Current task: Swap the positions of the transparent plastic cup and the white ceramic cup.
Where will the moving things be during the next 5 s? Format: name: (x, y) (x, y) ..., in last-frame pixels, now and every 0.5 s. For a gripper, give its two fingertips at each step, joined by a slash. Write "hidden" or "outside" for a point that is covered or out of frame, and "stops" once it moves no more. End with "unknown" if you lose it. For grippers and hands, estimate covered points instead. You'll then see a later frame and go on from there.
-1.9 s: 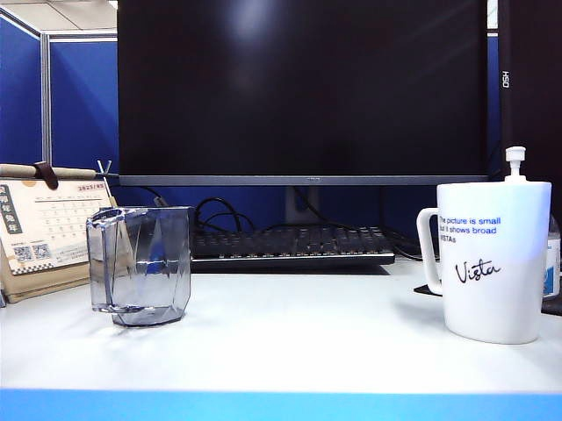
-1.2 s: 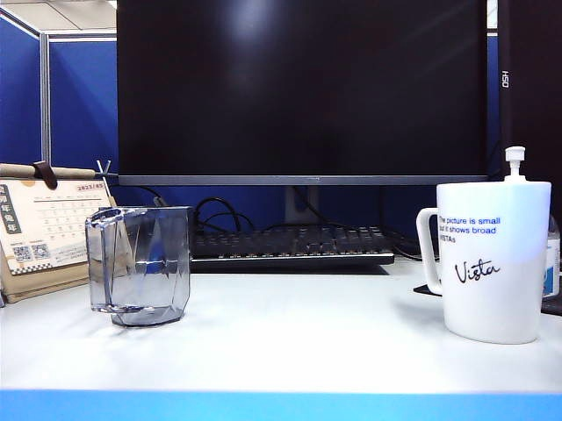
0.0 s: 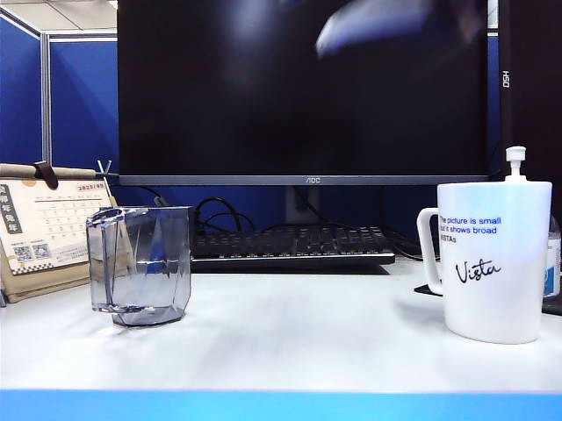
white ceramic cup: (488, 261) (488, 261) (491, 259) (488, 255) (479, 253) (479, 253) (479, 253) (479, 253) (480, 249) (482, 245) (490, 245)
robot's left gripper: outside/(5, 95) outside/(9, 95) outside/(6, 99) outside/(6, 99) outside/(5, 100) outside/(2, 158) (0, 236)/(39, 199) (28, 264)/(77, 227) (37, 281)/(87, 246) stops
robot's right gripper: outside/(321, 34) (330, 171)/(374, 185) (427, 273)/(474, 280) (481, 267)/(528, 271) (484, 251)/(527, 258) (438, 254)/(480, 272) (362, 213)/(411, 234) (375, 229)/(425, 241) (382, 214)/(433, 222) (386, 238)/(437, 244) (405, 275)/(459, 276)

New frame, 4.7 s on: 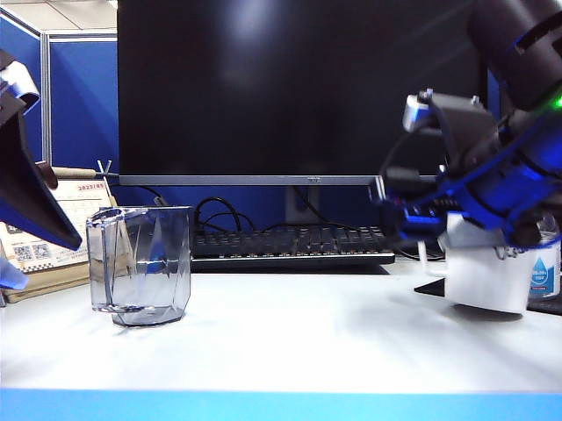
white ceramic cup: (485, 244) (494, 245) (500, 246) (516, 247) (516, 246) (512, 244) (512, 244) (517, 246) (518, 247) (498, 246) (459, 242)
robot's left gripper: (38, 280)/(87, 245) (44, 272)/(93, 238) (45, 271)/(93, 237) (48, 271)/(96, 235) (49, 270)/(96, 235) (50, 268)/(97, 233) (52, 265)/(99, 230) (52, 264)/(99, 230) (53, 264)/(99, 229) (55, 262)/(97, 229) (60, 250)/(96, 224)
robot's right gripper: (391, 244)/(443, 249) (404, 275)/(459, 278) (396, 236)/(449, 243) (409, 232)/(463, 238) (406, 252)/(459, 259) (402, 256)/(446, 262) (410, 261)/(444, 265) (437, 256)/(456, 258) (448, 261)/(448, 261) (426, 262)/(426, 262) (373, 252)/(373, 252)

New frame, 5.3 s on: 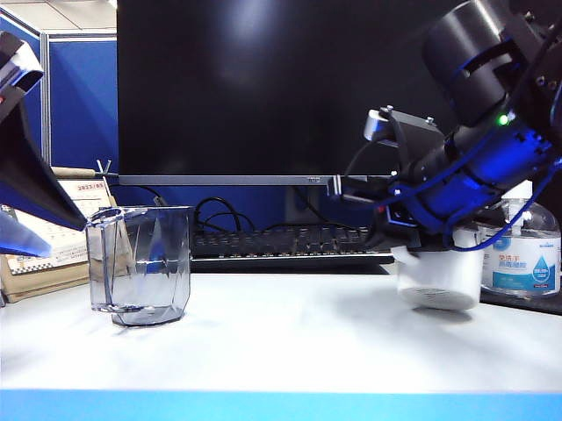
transparent plastic cup: (142, 266) (142, 266) (142, 266) (142, 266) (142, 266) (142, 265) (140, 265) (134, 263) (131, 262) (134, 260) (143, 257)
white ceramic cup: (442, 243) (427, 227) (416, 208) (416, 179) (416, 179) (414, 179) (412, 179) (409, 179) (410, 174) (413, 173) (416, 167)
robot's left gripper: (60, 249)/(92, 227) (57, 249)/(89, 228) (59, 248)/(87, 230) (54, 278)/(105, 250) (83, 295)/(133, 271) (90, 271)/(139, 250) (88, 276)/(138, 258) (67, 270)/(114, 259) (67, 268)/(104, 261) (83, 274)/(104, 271) (100, 268)/(102, 267)
robot's right gripper: (363, 251)/(363, 251) (344, 217)/(344, 217) (339, 202)/(340, 202) (341, 177)/(341, 177) (341, 176)/(342, 176) (338, 176)/(339, 176) (337, 176)/(337, 176) (335, 176)/(335, 176) (335, 168)/(335, 168) (338, 166)/(338, 166) (341, 158)/(341, 158)

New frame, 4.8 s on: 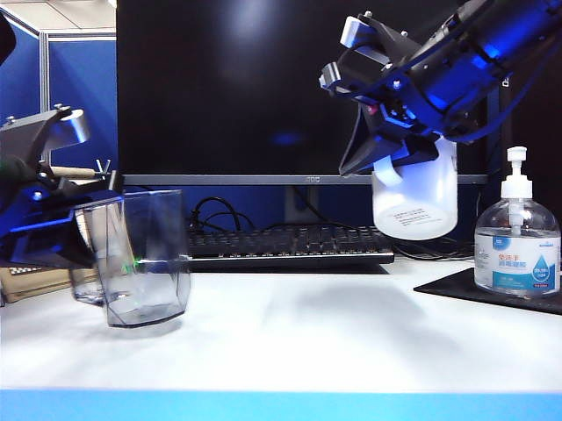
transparent plastic cup: (136, 258) (161, 233) (243, 177) (339, 174) (428, 190) (453, 210) (467, 241) (485, 254) (484, 267) (485, 272) (486, 272)
white ceramic cup: (414, 174) (422, 151) (425, 82) (434, 31) (458, 10) (461, 9) (462, 10) (462, 11) (461, 11) (461, 9) (462, 5)
robot's left gripper: (98, 264)/(101, 264) (131, 254)/(133, 253) (195, 201)/(197, 200) (305, 206)/(307, 206) (395, 212)/(397, 211) (419, 231)/(421, 230) (432, 247)/(434, 246) (445, 267)/(447, 267) (441, 264)/(447, 263) (429, 268)/(458, 264) (394, 305)/(425, 305)
robot's right gripper: (339, 167)/(339, 167) (342, 147)/(343, 147) (347, 54)/(347, 54) (357, 14)/(357, 14) outside (385, 0)/(386, 0) (386, 2)/(386, 2) (387, 4)/(387, 4) (384, 3)/(384, 3) outside outside

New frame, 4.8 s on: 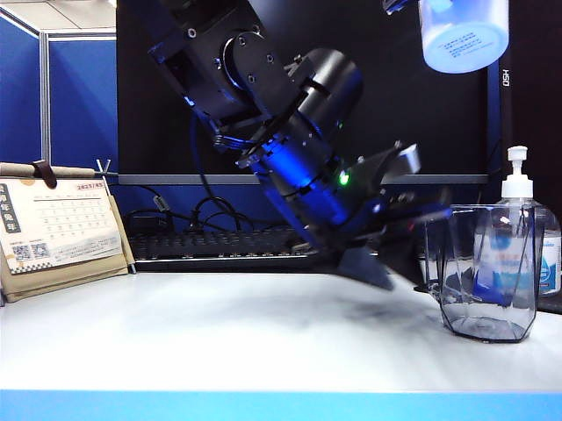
white ceramic cup: (463, 6) (461, 2) (412, 33) (332, 73) (235, 117) (165, 157) (132, 213) (126, 241) (128, 252) (135, 250) (156, 237)
robot's left gripper: (409, 292)/(439, 290) (355, 305)/(377, 307) (254, 199)/(254, 199) (145, 11)/(145, 11) outside outside stops
robot's right gripper: outside outside outside (270, 42)/(271, 42) (137, 62)/(137, 62) (74, 125)/(74, 125) (41, 194)/(41, 194) (34, 222)/(34, 222) (44, 238)/(44, 238) (61, 248)/(61, 248) (76, 229)/(76, 229)

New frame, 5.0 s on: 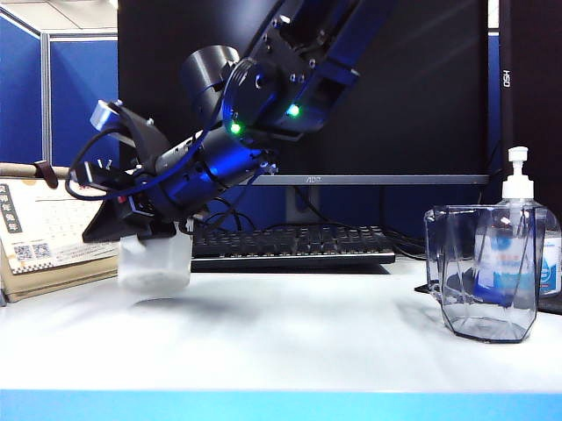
white ceramic cup: (155, 239) (157, 214) (141, 224) (120, 238) (99, 242) (96, 243) (96, 243) (101, 242) (106, 242) (106, 242) (101, 242)
robot's right gripper: (75, 231)/(75, 231) (88, 220)/(88, 220) (43, 231)/(43, 231) (47, 239)/(47, 239) (27, 265)/(36, 264) (16, 277)/(49, 277) (22, 279)/(62, 282) (23, 278)/(73, 283) (38, 278)/(88, 283) (39, 280)/(88, 286) (48, 275)/(95, 281)

